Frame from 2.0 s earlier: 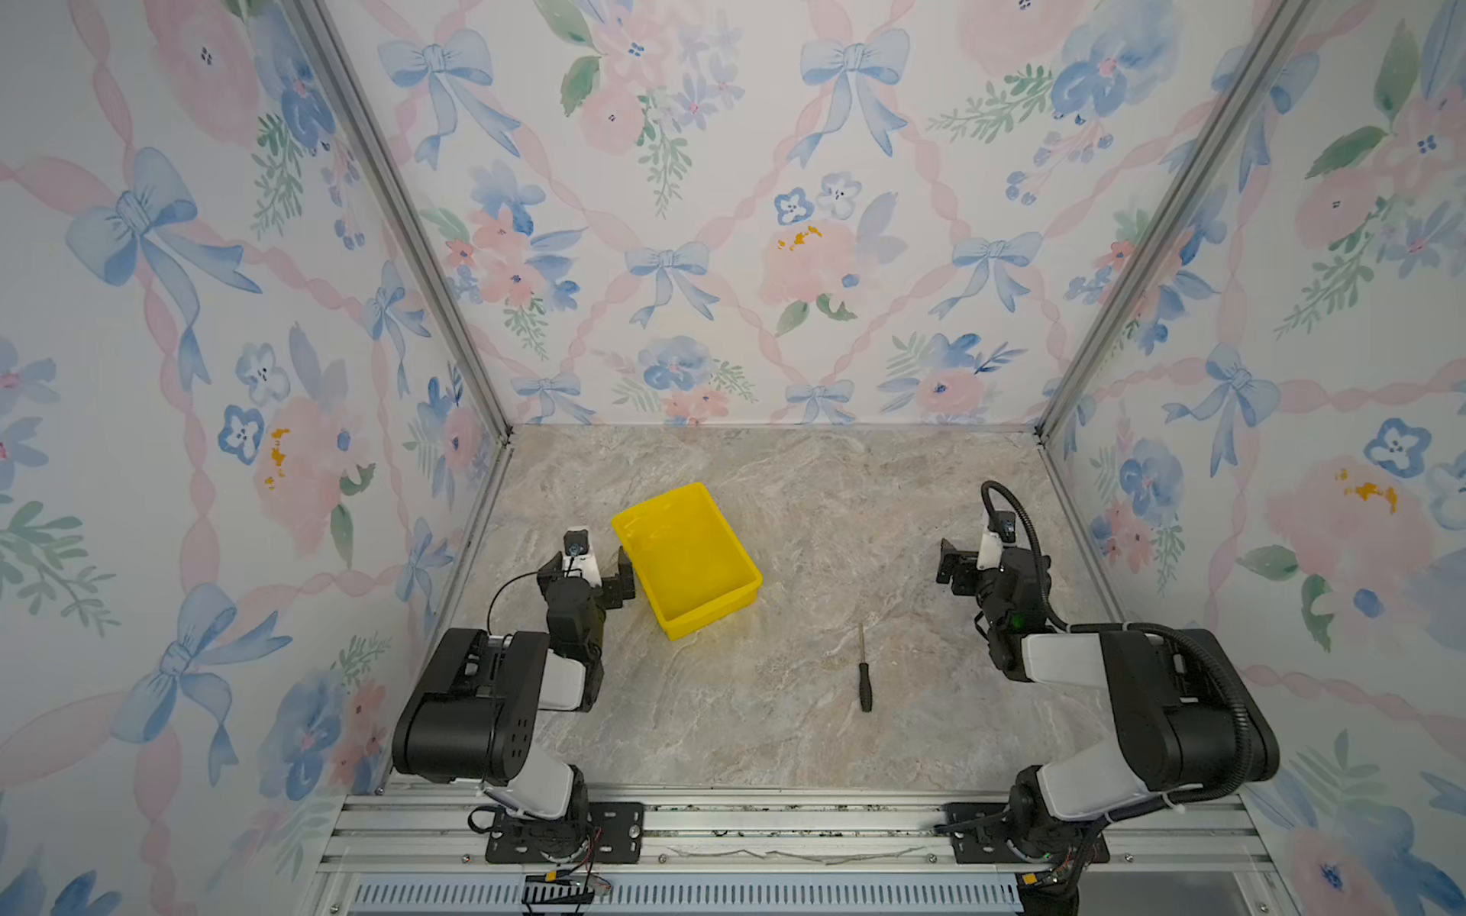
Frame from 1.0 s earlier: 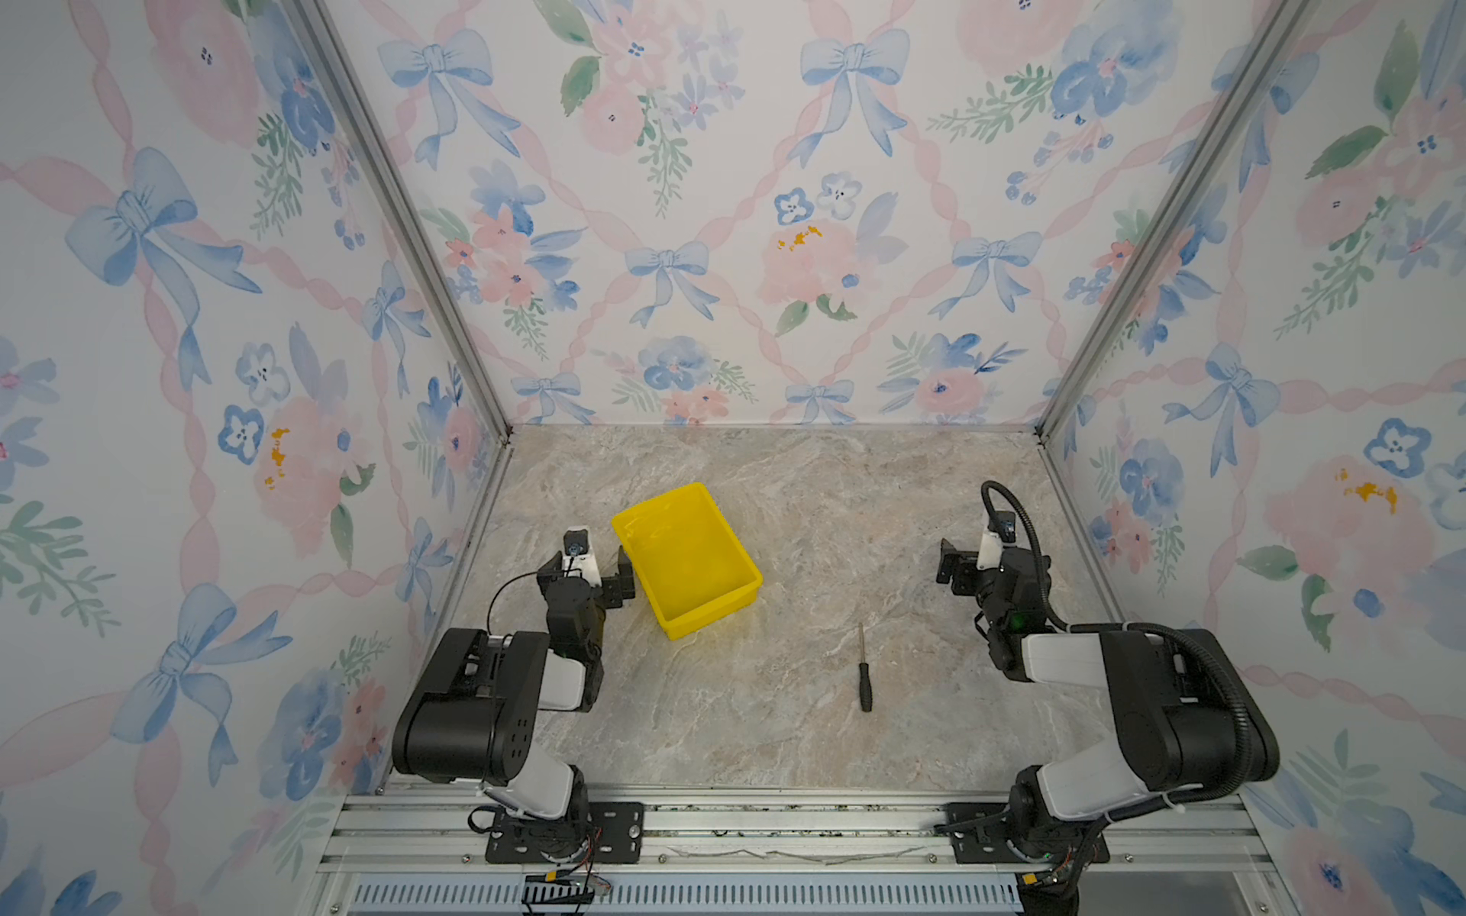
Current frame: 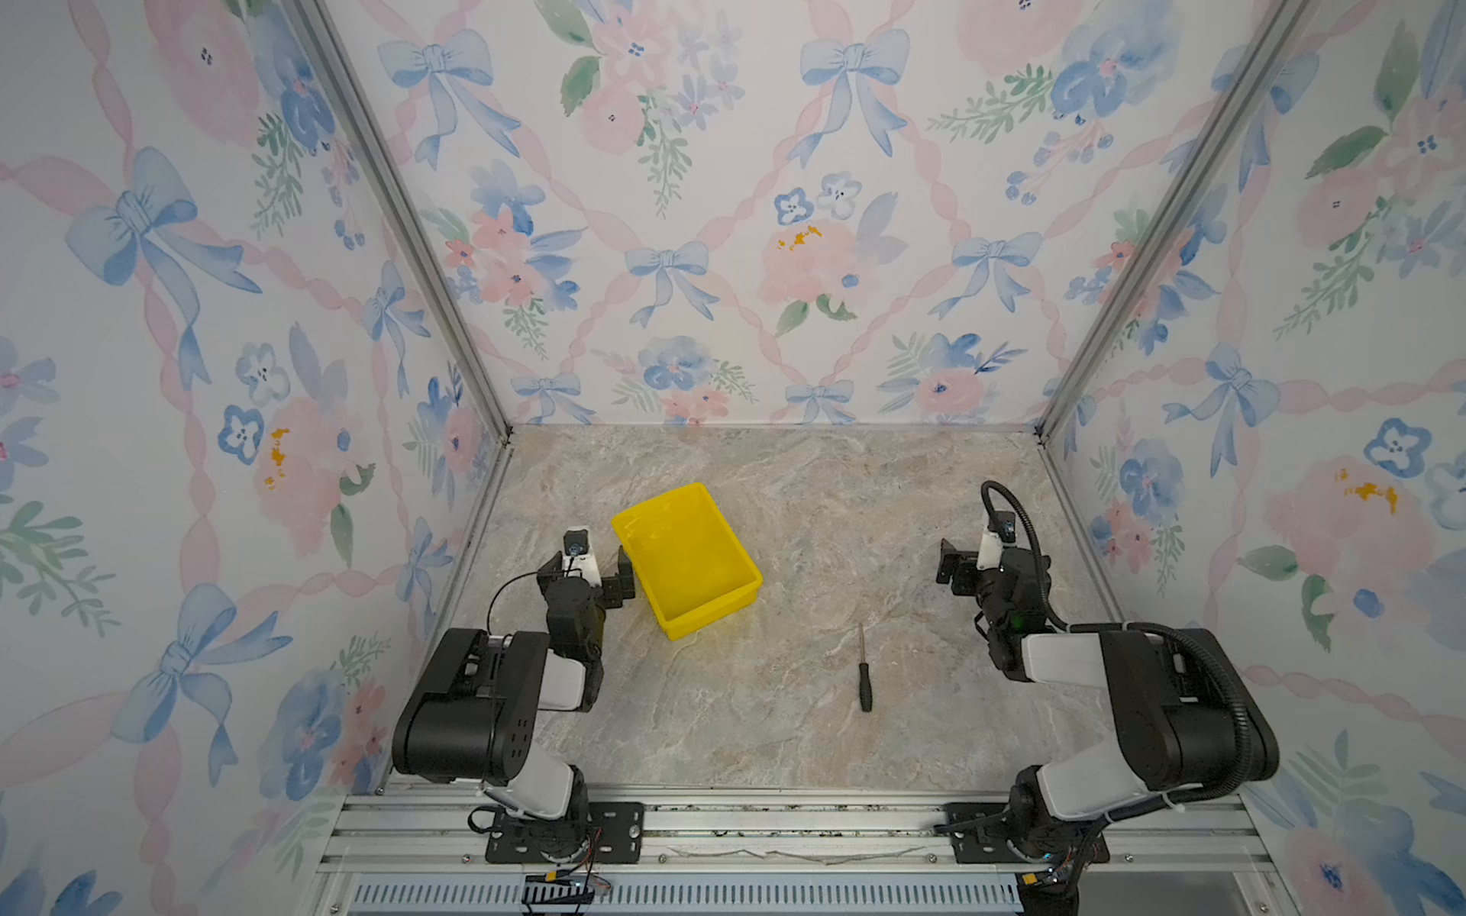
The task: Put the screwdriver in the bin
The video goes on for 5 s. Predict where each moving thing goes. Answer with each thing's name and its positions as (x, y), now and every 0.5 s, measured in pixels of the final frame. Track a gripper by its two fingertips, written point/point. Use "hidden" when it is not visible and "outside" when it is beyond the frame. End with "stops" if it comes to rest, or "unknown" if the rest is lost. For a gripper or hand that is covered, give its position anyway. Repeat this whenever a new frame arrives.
left gripper: (559, 554)/(623, 552) (559, 554)/(623, 552) (547, 554)/(614, 547) (561, 562)/(635, 551) (616, 568)/(689, 566) (632, 577)/(702, 575) (633, 585)/(701, 585) (634, 589)/(703, 591) (633, 590)/(702, 595) (626, 587)/(695, 591) (610, 581)/(678, 581)
right gripper: (944, 540)/(1008, 545) (944, 540)/(1008, 545) (951, 538)/(1015, 543) (954, 532)/(1021, 539) (947, 521)/(1016, 530) (909, 567)/(970, 557) (883, 611)/(937, 594) (852, 650)/(902, 630) (847, 667)/(887, 654) (850, 665)/(867, 661) (836, 632)/(852, 627)

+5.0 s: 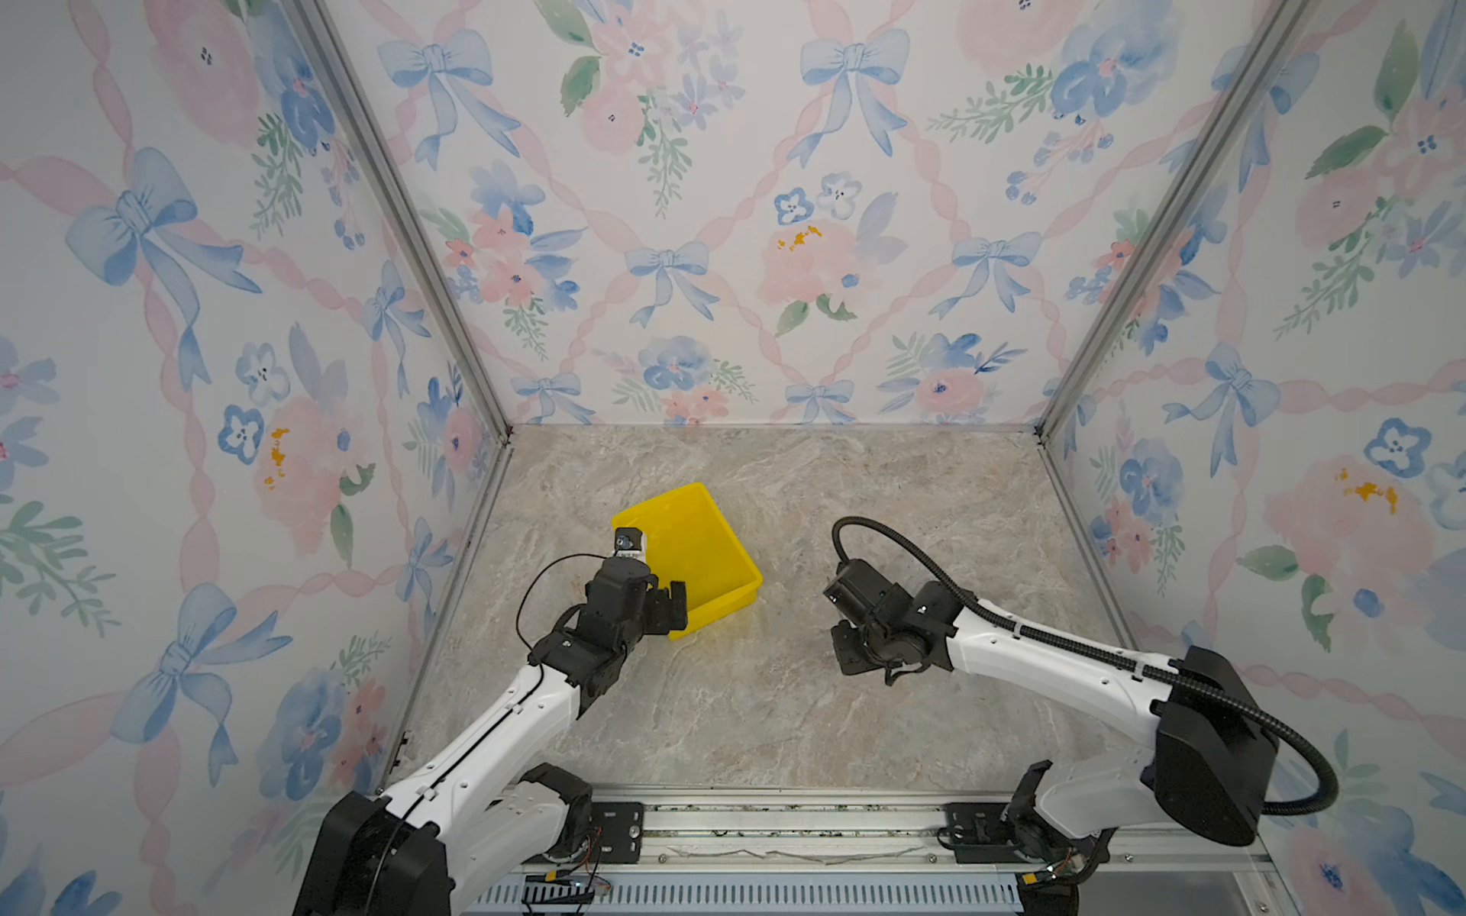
black-handled screwdriver: hidden (763, 545) (713, 534) (692, 546) (692, 560) stops
left gripper: (612, 582)/(680, 582) (583, 574)/(652, 568) (561, 576)/(631, 567) (557, 583)/(626, 575) (554, 584)/(625, 577) (553, 584)/(624, 576) (552, 584)/(623, 575) (550, 584)/(621, 577) (555, 587)/(626, 583) (557, 592)/(628, 590) (564, 600)/(628, 600)
right gripper: (841, 637)/(857, 632) (772, 566)/(788, 560) (711, 543)/(725, 536) (688, 555)/(703, 548) (687, 567)/(701, 560) (686, 568)/(704, 560) (693, 550)/(728, 536) (738, 552)/(776, 536) (789, 545)/(841, 531) (917, 548)/(981, 545) (955, 572)/(1019, 577)

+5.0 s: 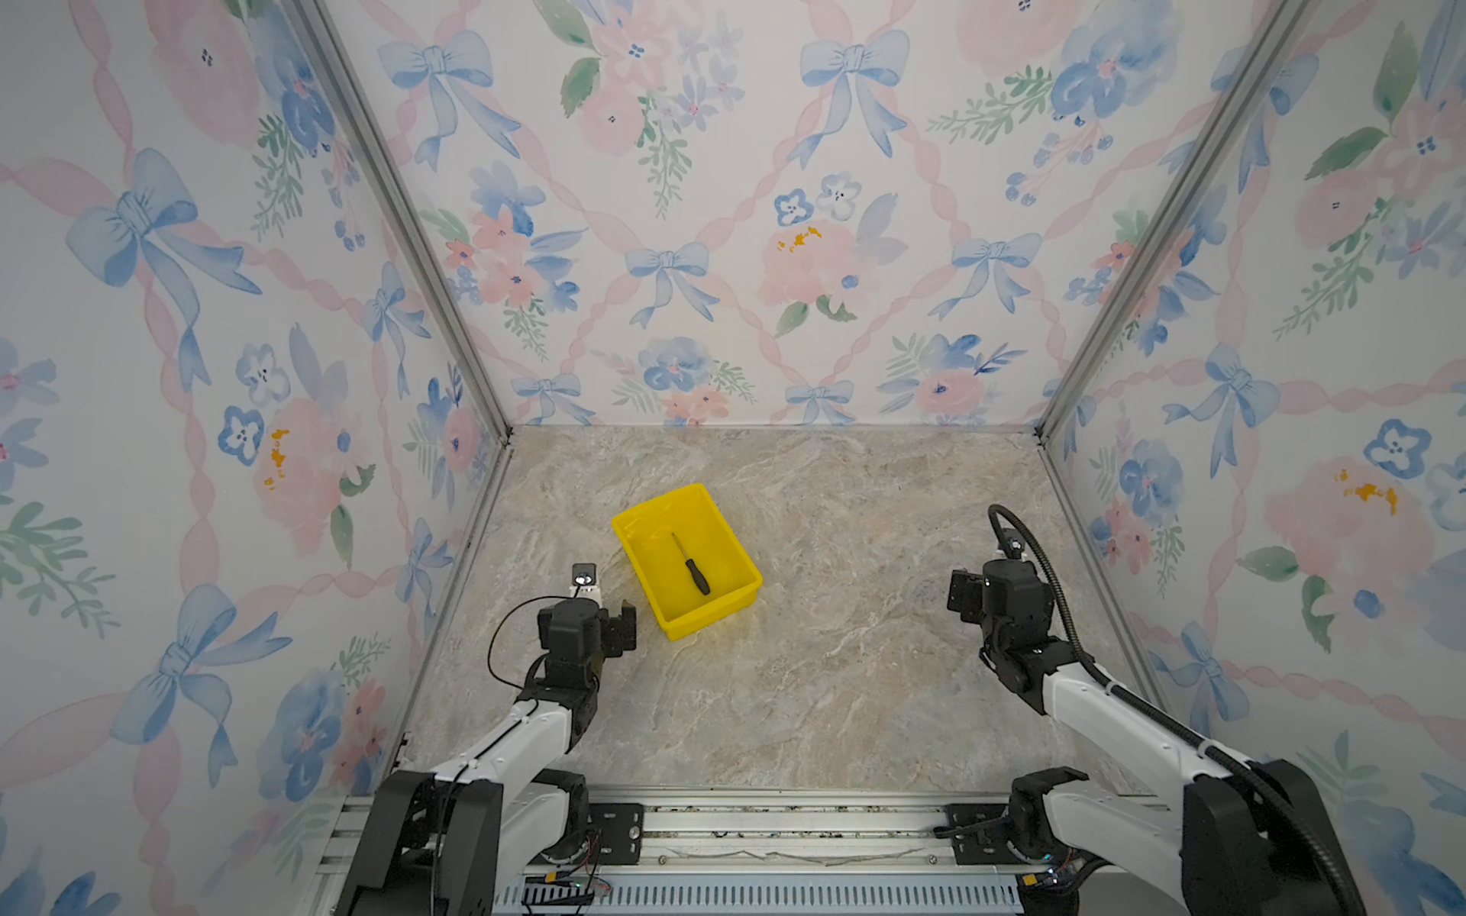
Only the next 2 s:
left gripper: (564, 600)/(628, 600) (566, 555)/(628, 553) stops
right gripper: (955, 572)/(1019, 577) (953, 555)/(1015, 560) (948, 543)/(1009, 550) stops

